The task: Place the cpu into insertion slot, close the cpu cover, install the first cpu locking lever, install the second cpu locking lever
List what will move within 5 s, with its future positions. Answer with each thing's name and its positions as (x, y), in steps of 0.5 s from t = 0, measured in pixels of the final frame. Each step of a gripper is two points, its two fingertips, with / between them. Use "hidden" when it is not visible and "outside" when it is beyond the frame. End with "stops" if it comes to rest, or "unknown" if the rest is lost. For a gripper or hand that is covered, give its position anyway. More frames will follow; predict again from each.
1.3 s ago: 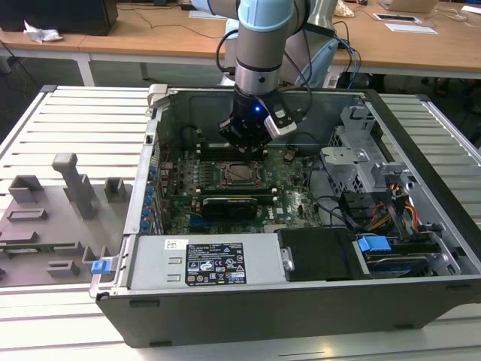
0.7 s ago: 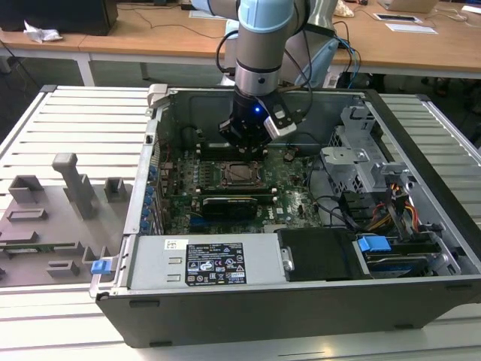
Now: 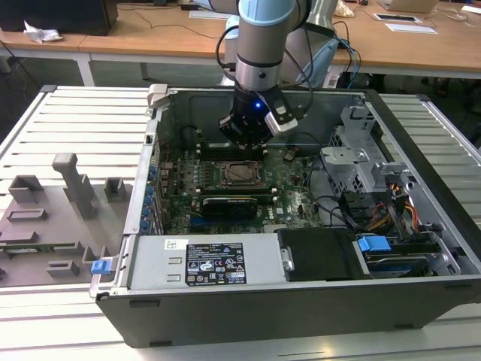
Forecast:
gripper: (247, 158)/(247, 158) (247, 158)/(247, 158) (247, 160)/(247, 160) (248, 162)/(247, 162) (248, 162)/(248, 162) (249, 156)/(249, 156) (250, 162)/(250, 162) (251, 170)/(251, 170) (252, 176)/(251, 176) (250, 178)/(250, 178) (244, 180)/(243, 180)

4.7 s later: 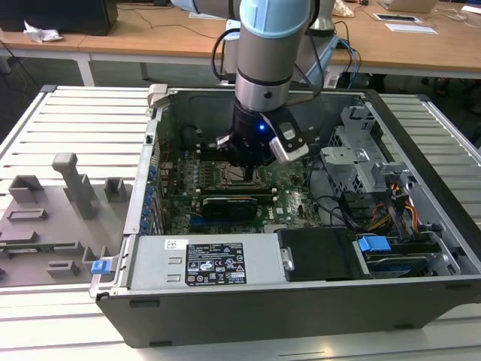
gripper: (249, 178)/(249, 178) (240, 180)/(239, 180) (237, 182)/(236, 182) (233, 183)/(233, 183) (227, 184)/(227, 184) (224, 187)/(224, 187) (223, 188)/(222, 188) (222, 187)/(222, 187) (221, 187)/(221, 187) (219, 186)/(219, 186) (218, 184)/(218, 184)

